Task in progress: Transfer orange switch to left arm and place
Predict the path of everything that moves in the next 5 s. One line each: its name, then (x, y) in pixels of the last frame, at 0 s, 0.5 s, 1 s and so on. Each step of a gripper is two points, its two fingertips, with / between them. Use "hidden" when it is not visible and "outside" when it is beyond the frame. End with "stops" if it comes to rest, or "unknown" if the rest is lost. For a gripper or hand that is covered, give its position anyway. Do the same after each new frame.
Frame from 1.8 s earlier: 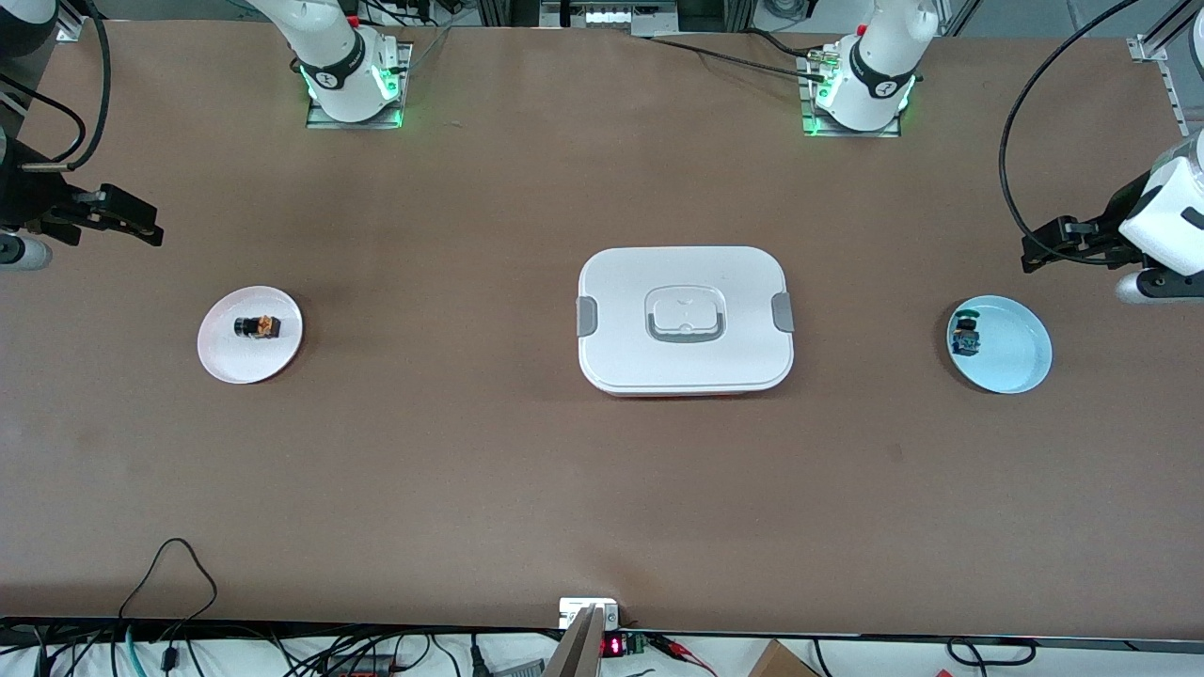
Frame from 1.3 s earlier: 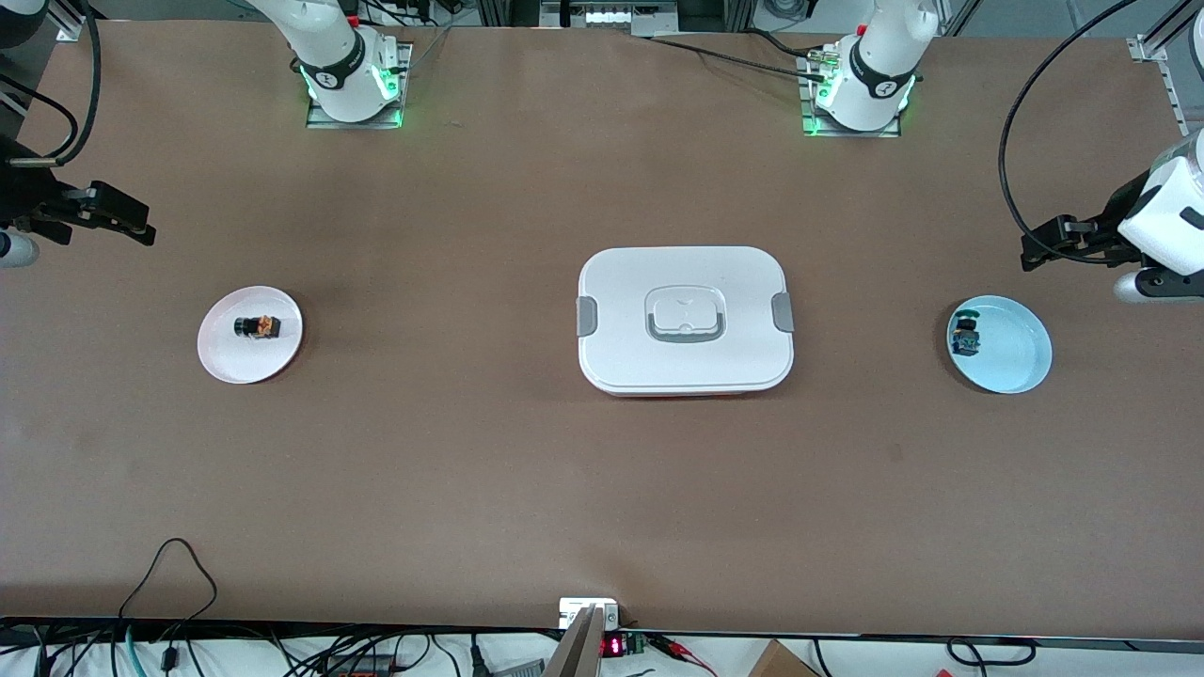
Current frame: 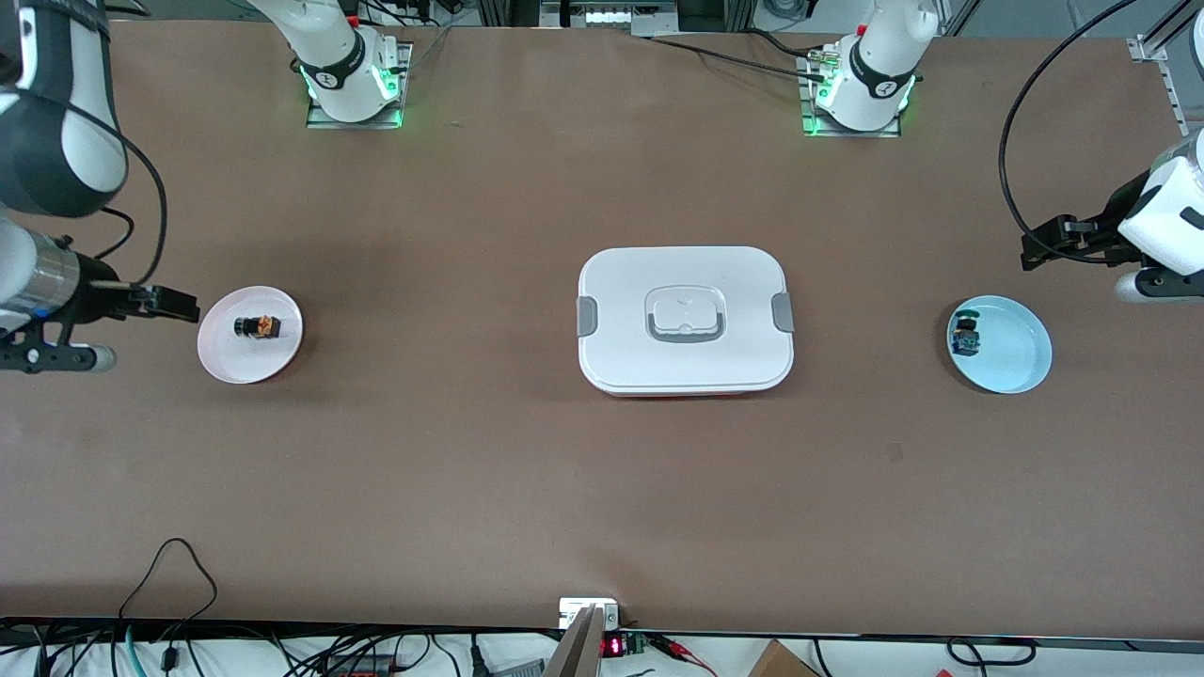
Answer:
orange and black switch: (258, 327) (258, 327) (258, 327) (258, 327) (258, 327) (258, 327) (257, 325) (239, 321) (252, 311) (337, 289) (449, 262)
robot's left gripper: (1026, 263)/(1103, 261) (1026, 263)/(1103, 261) (1027, 263)/(1103, 260) (1027, 263)/(1104, 260) (1027, 263)/(1104, 260) (1027, 263)/(1104, 260) (1027, 262)/(1103, 259) (1026, 261)/(1103, 259) (1025, 262)/(1101, 259) (1037, 255)/(1117, 253) (1010, 215)/(1083, 215)
robot's right gripper: (127, 313)/(193, 316) (167, 353)/(226, 356) (202, 350)/(254, 353) (216, 337)/(266, 340) (229, 330)/(277, 334) (231, 329)/(279, 330) (242, 329)/(279, 328) (227, 324)/(265, 323) (197, 329)/(241, 320) (303, 316)/(343, 291) (425, 299)/(457, 258)

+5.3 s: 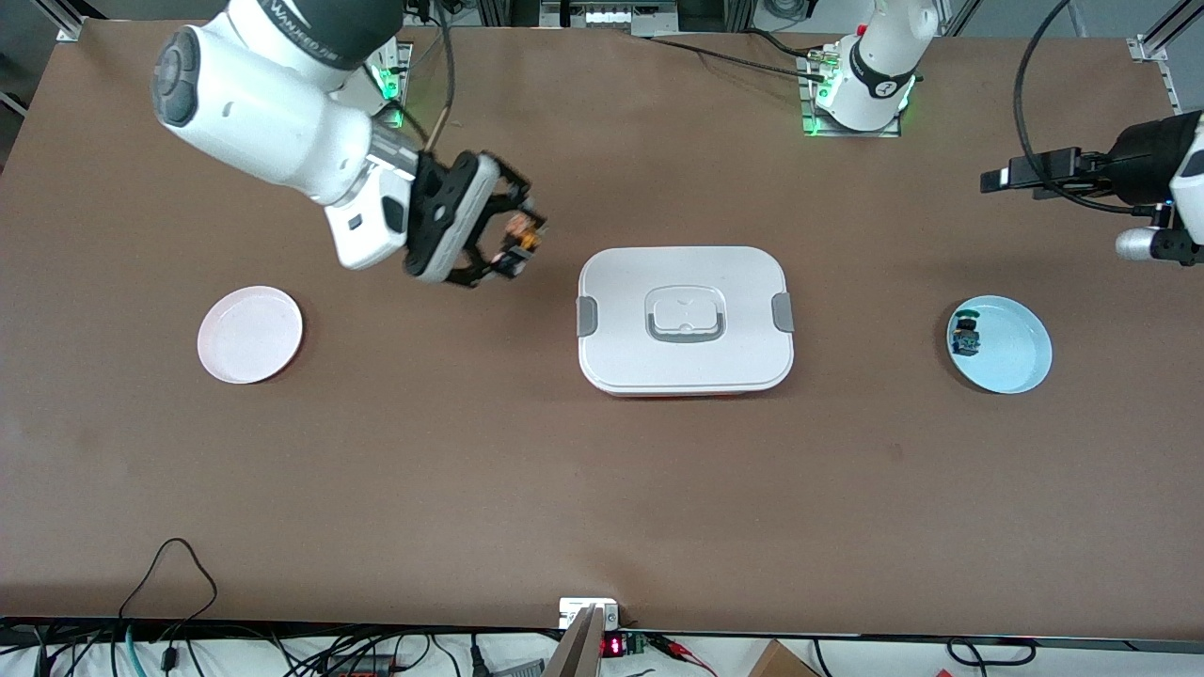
orange and black switch: (517, 246) (598, 221) (668, 210) (677, 207) (678, 206) (682, 203) (687, 201) (687, 201) (708, 202) (732, 203) (762, 206)
robot's left gripper: (982, 184)/(1032, 192) (968, 181)/(969, 195) (904, 226)/(884, 236) (785, 207)/(779, 217) (722, 217)/(723, 226) (689, 212)/(694, 221) (685, 190)/(691, 211) (681, 171)/(689, 199) (676, 177)/(680, 190) (689, 169)/(692, 182) (745, 181)/(745, 193)
robot's right gripper: (508, 274)/(535, 226) (604, 250)/(614, 191) (686, 239)/(693, 176) (688, 240)/(696, 176) (689, 239)/(697, 175) (693, 235)/(701, 172) (697, 231)/(704, 168) (697, 233)/(704, 171) (700, 231)/(706, 169) (710, 224)/(717, 161) (688, 247)/(699, 164)

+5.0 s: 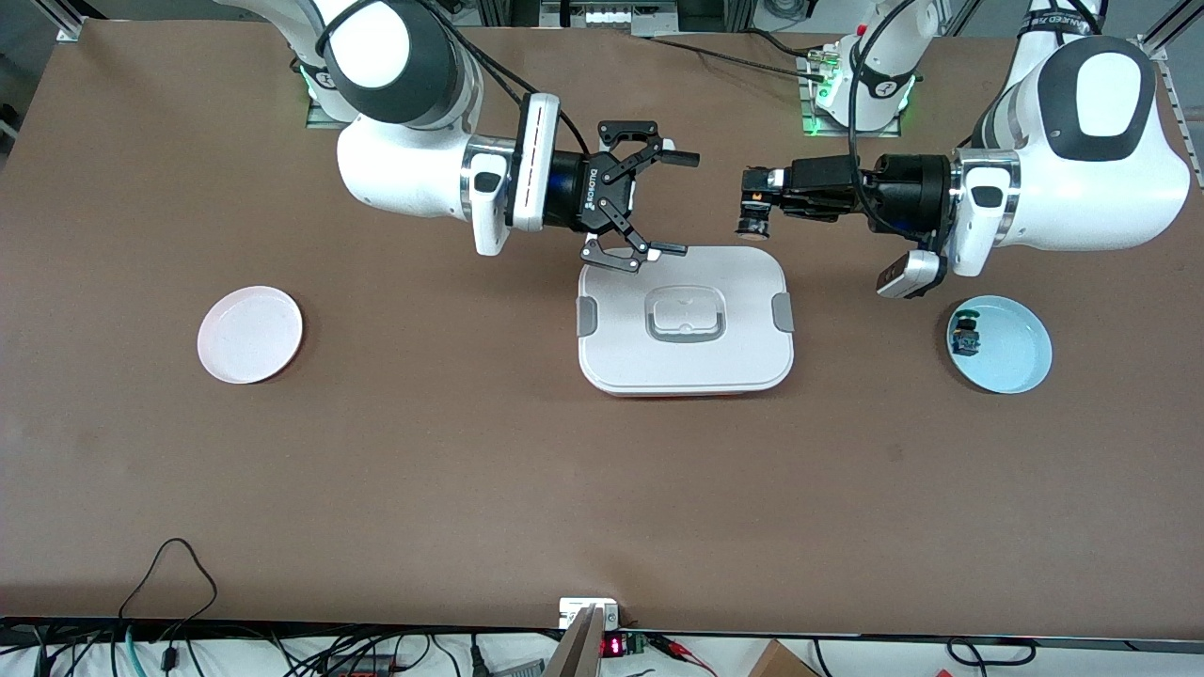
orange and black switch: (754, 203) (878, 242) (983, 261) (1009, 294) (1017, 317) (1015, 330) stops
robot's left gripper: (744, 182)/(744, 193) (871, 227)/(875, 233) (974, 247)/(991, 249) (1013, 288)/(1035, 290) (1006, 307)/(1028, 311) (1010, 325)/(1032, 329) (1004, 326)/(1025, 330) (1007, 325)/(1049, 330) (1059, 349)/(1117, 353) (1083, 324)/(1145, 330) (1063, 299)/(1132, 310)
robot's right gripper: (688, 247)/(699, 164) (629, 273)/(642, 188) (525, 292)/(525, 211) (429, 284)/(418, 208) (395, 278)/(384, 211) (350, 299)/(365, 257) (282, 298)/(327, 276) (149, 270)/(219, 256) (76, 267)/(147, 269) (91, 264)/(160, 267) (102, 252)/(170, 254)

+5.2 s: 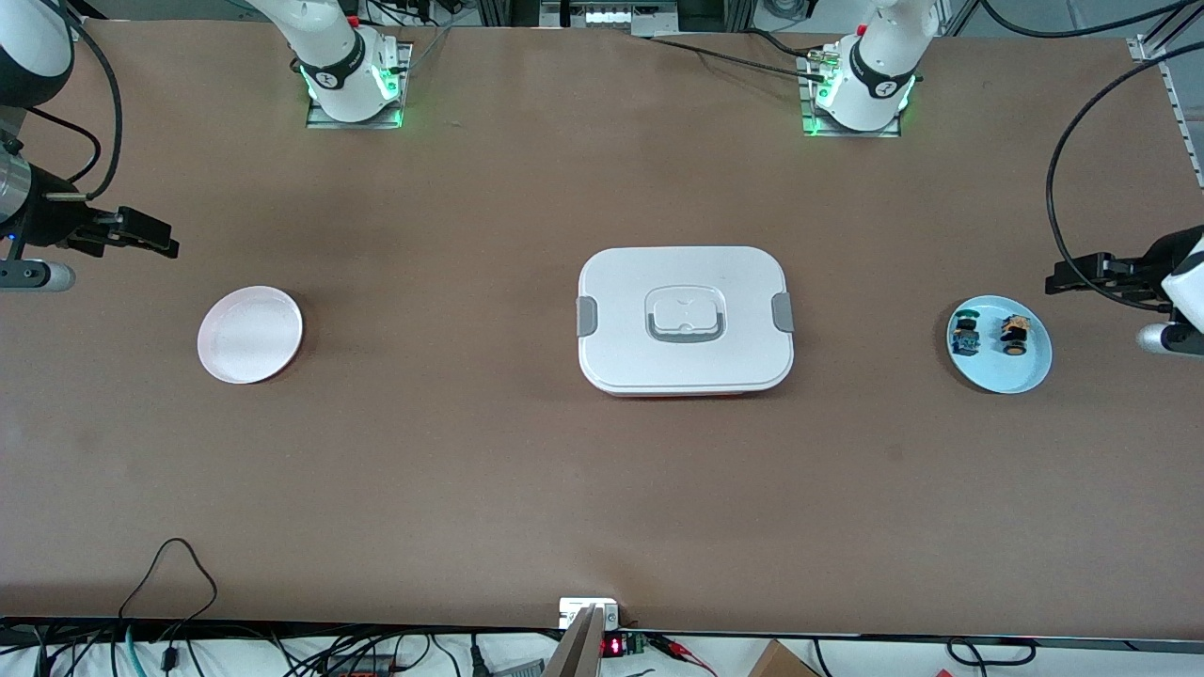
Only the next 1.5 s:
robot's left gripper: (1049, 287)/(1119, 296) (1022, 247)/(1091, 254) (1009, 230)/(1078, 237) (1022, 233)/(1094, 240)

